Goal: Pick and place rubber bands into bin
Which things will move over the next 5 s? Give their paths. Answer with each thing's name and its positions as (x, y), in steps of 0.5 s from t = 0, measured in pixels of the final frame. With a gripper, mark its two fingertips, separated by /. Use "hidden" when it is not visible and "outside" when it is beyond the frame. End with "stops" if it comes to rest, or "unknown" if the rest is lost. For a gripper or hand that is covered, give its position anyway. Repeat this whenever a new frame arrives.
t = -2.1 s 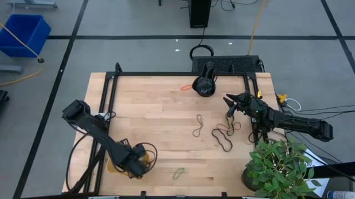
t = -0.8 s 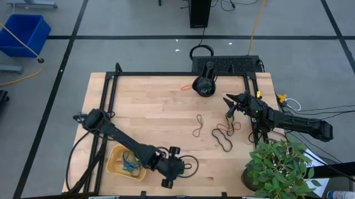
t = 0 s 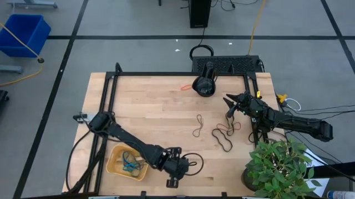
robot's left gripper: (183, 168)/(183, 172) (182, 167)/(182, 173) (185, 164)/(185, 175) (182, 164)/(182, 172) (182, 165)/(182, 171) (179, 167)/(179, 171) (180, 170)/(180, 170) (182, 167)/(182, 168) (165, 149)/(165, 149) (139, 159)/(139, 159) (135, 162)/(135, 162)

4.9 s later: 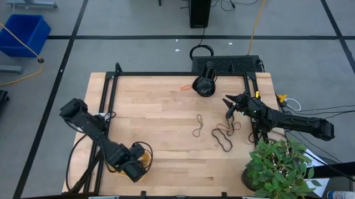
robot's left gripper: (134, 163)/(134, 163) (135, 161)/(135, 162) (132, 161)/(137, 167) (150, 141)/(155, 148) (159, 124)/(162, 133) (147, 107)/(149, 115) stops
robot's right gripper: (223, 99)/(226, 96) (223, 99)/(226, 96) (223, 99)/(226, 96) (223, 98)/(226, 95) (220, 102)/(222, 99) (213, 104)/(215, 100) (209, 124)/(209, 120) (211, 134)/(212, 130) (215, 131)/(216, 127) (216, 130)/(216, 129) (208, 130)/(208, 130)

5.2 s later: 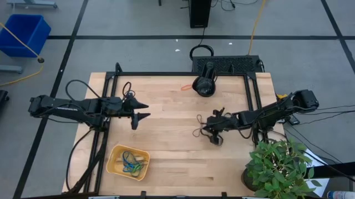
red rubber band: hidden (186, 122) (192, 118) (192, 119) (192, 120) (190, 122) (189, 118) (188, 119) (178, 123) (158, 126) (149, 141)
long black rubber band: (216, 136) (191, 123) (191, 119) (193, 120) (195, 121) (195, 123) (192, 121) (193, 121) (191, 123) (193, 123) (196, 123)
robot's left gripper: (149, 107)/(151, 114) (153, 107)/(154, 114) (169, 113)/(169, 120) (176, 114)/(176, 122) (188, 114)/(188, 122) (188, 113)/(189, 121) (189, 115)/(189, 116) (189, 116)/(189, 116) (184, 115)/(184, 115) (155, 123)/(155, 123) (143, 141)/(143, 141)
robot's right gripper: (202, 128)/(202, 128) (192, 116)/(192, 116) (192, 111)/(192, 111) (192, 112)/(192, 112) (192, 112)/(192, 112) (191, 113)/(191, 113) (191, 113)/(191, 113) (191, 113)/(191, 112) (191, 113)/(192, 112) (191, 115)/(191, 114) (195, 117)/(195, 116)

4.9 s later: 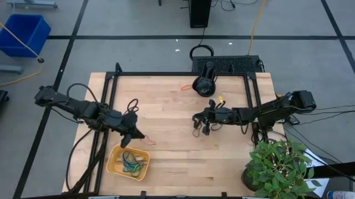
red rubber band: (149, 141) hidden hidden (128, 165) (130, 165) (133, 165) stops
long black rubber band: (196, 123) (195, 125) (194, 127) (194, 127) (194, 127) (194, 127) (189, 123) stops
robot's left gripper: (145, 137)/(145, 137) (132, 163)/(132, 163) (132, 169)/(132, 169) (136, 164)/(137, 165) (133, 164)/(137, 169) (133, 160)/(138, 164) (152, 143)/(152, 148) (159, 121)/(161, 129) (161, 116)/(163, 124) stops
robot's right gripper: (194, 116)/(194, 115) (196, 120)/(197, 119) (196, 120)/(196, 119) (196, 120)/(196, 119) (196, 120)/(196, 119) (196, 120)/(196, 119) (189, 117)/(190, 116) (187, 126)/(187, 125) (189, 128)/(189, 126) (191, 130)/(191, 122) (192, 128)/(192, 120)

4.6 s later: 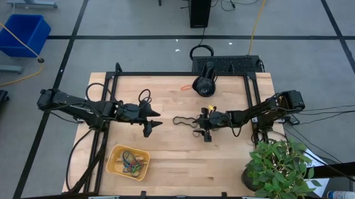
long black rubber band: (188, 122) (188, 122) (187, 121) (186, 121) (184, 118) (181, 103) (185, 109) (183, 106) (183, 108) stops
robot's left gripper: (161, 115)/(163, 123) (161, 115)/(163, 122) (161, 115)/(163, 122) (161, 114)/(163, 122) (161, 114)/(163, 122) (165, 111)/(167, 119) (174, 105)/(177, 113) (176, 101)/(180, 109) (177, 100)/(181, 108) (179, 101)/(182, 110) (182, 109)/(182, 109)
robot's right gripper: (192, 130)/(191, 123) (193, 127)/(192, 120) (189, 126)/(189, 121) (190, 126)/(190, 126) (184, 122)/(184, 122) (185, 109)/(185, 108) (185, 110)/(185, 110) (183, 113)/(183, 113) stops

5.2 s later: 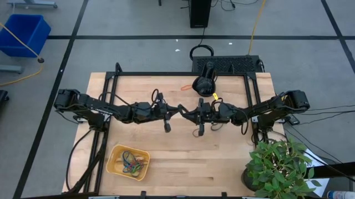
long black rubber band: (183, 110) (180, 115) (175, 114) (158, 135) (144, 159) (123, 166) (125, 166) stops
robot's left gripper: (182, 109)/(182, 109) (182, 109)/(182, 109) (175, 108)/(175, 108) (156, 127)/(156, 127) (141, 154)/(141, 154) (120, 162)/(120, 162) (123, 159)/(124, 161) (122, 158)/(125, 162) (141, 142)/(142, 146) (153, 125)/(153, 130) (157, 119)/(158, 124)
robot's right gripper: (182, 114)/(182, 114) (182, 116)/(183, 112) (185, 120)/(186, 111) (190, 124)/(190, 115) (191, 122)/(191, 114) (193, 122)/(194, 114) (192, 121)/(193, 113) (192, 121)/(193, 113) (194, 118)/(196, 111) (199, 119)/(202, 112) (212, 125)/(211, 118)

